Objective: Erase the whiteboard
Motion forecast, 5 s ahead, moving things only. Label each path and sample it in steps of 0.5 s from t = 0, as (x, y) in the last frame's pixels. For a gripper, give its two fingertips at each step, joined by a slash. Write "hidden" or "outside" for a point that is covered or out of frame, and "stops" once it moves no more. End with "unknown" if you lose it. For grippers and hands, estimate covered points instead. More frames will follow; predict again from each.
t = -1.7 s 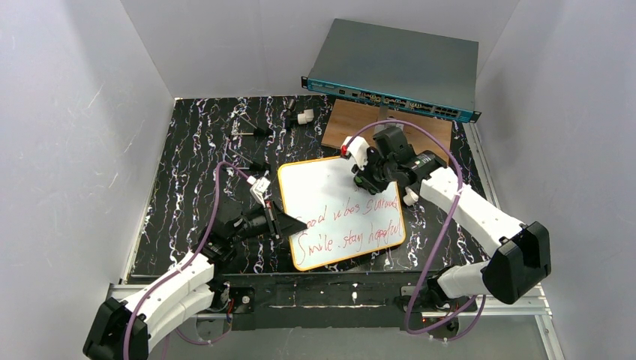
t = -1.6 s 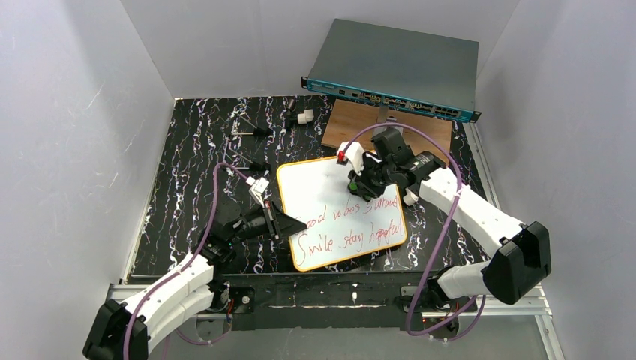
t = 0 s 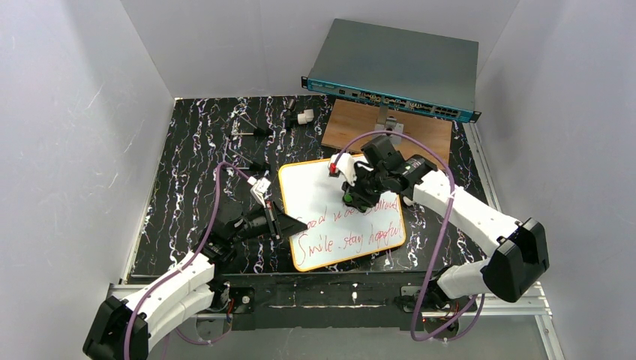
green and black eraser: (353, 202) (369, 187) (375, 184) (374, 185) (369, 187) (369, 191) (367, 197) (377, 190) (371, 196) (378, 192) (383, 186)
robot's right gripper: (354, 203)/(356, 198) (367, 191)/(369, 186) (371, 186)/(374, 182) (355, 201)/(357, 197) (369, 187)/(373, 183) (370, 191)/(373, 187) (365, 200)/(367, 195) (374, 195)/(377, 191) (379, 189)/(383, 186) (373, 195)/(376, 192) (380, 188)/(384, 184)

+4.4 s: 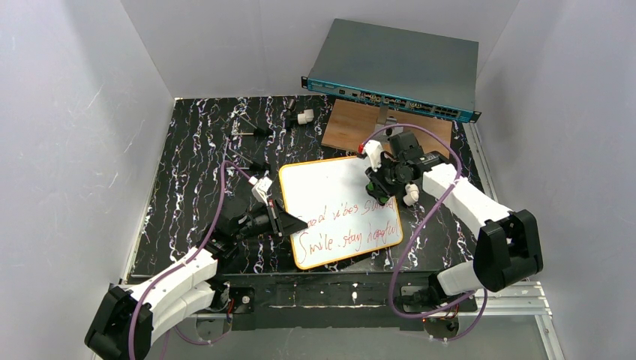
green and black eraser: (377, 193) (383, 185) (379, 192) (388, 190) (392, 188) (388, 191) (387, 190) (338, 190) (315, 186) (314, 184) (322, 185)
robot's right gripper: (374, 195)/(377, 191) (386, 182)/(390, 179) (379, 189)/(383, 186) (380, 196)/(383, 193) (394, 187)/(398, 184) (380, 199)/(383, 196) (381, 192)/(384, 190) (313, 192)/(315, 187) (376, 174)/(380, 171) (334, 181)/(337, 177) (344, 179)/(347, 176)

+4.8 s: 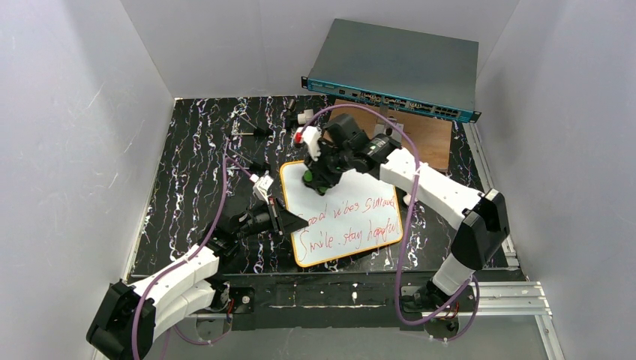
yellow-framed whiteboard: (341, 209) (341, 209) (341, 209) (340, 210) (313, 197) (282, 182) (251, 168) (248, 174) (256, 181) (260, 184) (261, 186)
green and black eraser: (314, 183) (331, 187) (351, 189) (379, 186) (373, 200) (363, 216) (350, 228) (342, 226) stops
robot's left gripper: (308, 224)/(309, 224) (308, 224)/(308, 224) (310, 223)/(310, 223) (307, 224)/(307, 224) (299, 215)/(299, 215) (266, 204)/(267, 204) (231, 194)/(231, 195) (230, 198)/(231, 198) (232, 198)/(232, 198) (237, 198)/(237, 199) (240, 198)/(240, 198)
robot's right gripper: (314, 184)/(316, 180) (367, 180)/(371, 177) (311, 190)/(313, 186) (378, 184)/(381, 181) (387, 202)/(390, 197) (373, 229)/(375, 225) (347, 230)/(348, 225) (341, 239)/(346, 223) (340, 240)/(347, 224) (338, 232)/(348, 214) (333, 238)/(342, 218)

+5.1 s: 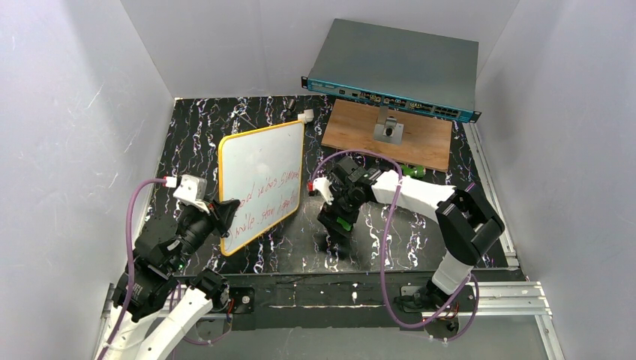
yellow-framed whiteboard: (261, 186) (271, 189) (273, 184) (272, 184) (284, 192) (311, 202) (334, 208) (337, 211) (339, 212) (342, 211) (351, 209)
robot's left gripper: (240, 198)/(240, 198) (249, 200)/(249, 200) (254, 195)/(254, 195) (251, 196)/(251, 196) (253, 201)/(253, 201) (282, 201)/(282, 201) (300, 208)/(300, 208) (302, 207)/(302, 208) (303, 207)/(303, 208) (305, 208)/(305, 208) (291, 179)/(302, 192)
robot's right gripper: (333, 241)/(341, 221) (336, 230)/(347, 213) (336, 229)/(348, 211) (335, 229)/(347, 211) (351, 222)/(358, 202) (369, 200)/(373, 168) (372, 207)/(371, 181) (375, 198)/(371, 171) (370, 196)/(375, 179) (366, 199)/(366, 197) (377, 189)/(377, 188)

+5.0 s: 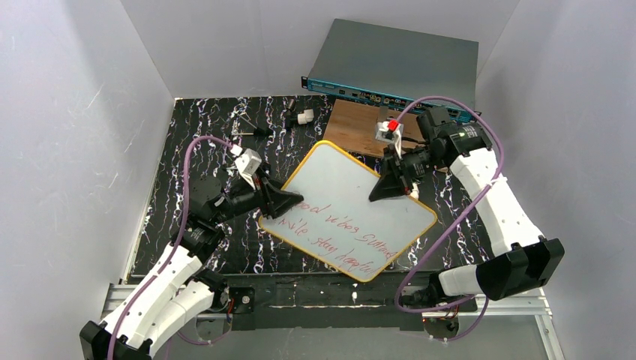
yellow-framed whiteboard: (347, 211) (401, 182) (407, 191) (407, 193) (407, 193) (403, 194) (385, 202) (363, 194) (357, 189) stops
green and black eraser: hidden (333, 212) (333, 212) (333, 212) (331, 212) (324, 216) (311, 215) (298, 197) (298, 182) (304, 177) (304, 173)
robot's left gripper: (299, 190)/(303, 198) (282, 176)/(302, 185) (318, 199)/(341, 200) (325, 205)/(340, 205) (328, 211)/(337, 212) (328, 212)/(333, 212) (309, 221)/(313, 224) (290, 187)/(294, 190) (302, 180)/(306, 182) (305, 173)/(308, 175) (304, 170)/(307, 173)
robot's right gripper: (370, 196)/(370, 195) (410, 173)/(410, 173) (410, 179)/(411, 179) (410, 178)/(411, 178) (409, 178)/(410, 178) (407, 180)/(407, 180) (384, 188)/(385, 188) (354, 163)/(355, 162) (355, 173)/(356, 172) stops

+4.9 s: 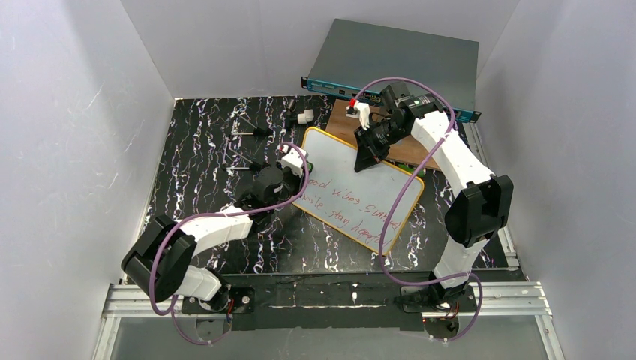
green and black eraser: (306, 170) (300, 182) (298, 184) (301, 175) (300, 177) (299, 184) (300, 188) (300, 191) (298, 191) (298, 191) (294, 187)
robot's left gripper: (305, 169)/(309, 171) (299, 183)/(302, 185) (297, 188)/(301, 190) (303, 168)/(306, 170) (301, 179)/(304, 181) (301, 186)/(305, 187) (306, 190)/(309, 192) (301, 191)/(304, 193) (295, 190)/(299, 192) (303, 194)/(306, 196) (288, 180)/(291, 181)

